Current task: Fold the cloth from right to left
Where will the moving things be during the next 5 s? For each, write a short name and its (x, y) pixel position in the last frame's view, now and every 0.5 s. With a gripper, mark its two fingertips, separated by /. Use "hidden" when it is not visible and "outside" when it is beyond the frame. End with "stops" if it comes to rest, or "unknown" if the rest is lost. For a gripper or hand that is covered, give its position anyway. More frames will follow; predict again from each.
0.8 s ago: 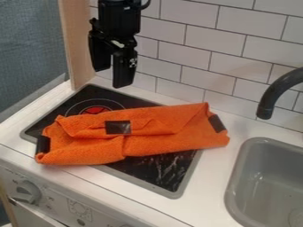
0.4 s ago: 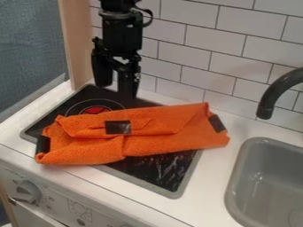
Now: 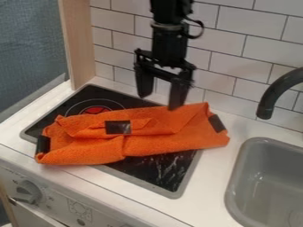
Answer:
orange cloth: (134, 134) (134, 134) (134, 134) (134, 134) (134, 134) (135, 133) (140, 132) (138, 129) (136, 126) (131, 126) (124, 129)
black robot gripper: (143, 97)/(173, 110) (184, 109)/(221, 121) (193, 113)/(228, 124) (200, 121)/(234, 132) (205, 128)/(233, 137) (213, 129)/(228, 133) (223, 127)/(232, 128) (211, 105)/(221, 105) (200, 82)/(210, 82) (180, 84)/(190, 84) (153, 101)/(163, 102)

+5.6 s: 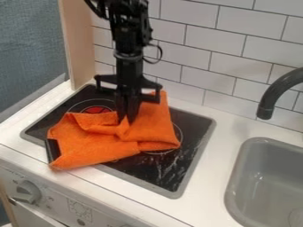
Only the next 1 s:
black robot gripper: (121, 122)/(130, 123) (116, 112)/(137, 114) (111, 102)/(143, 105)

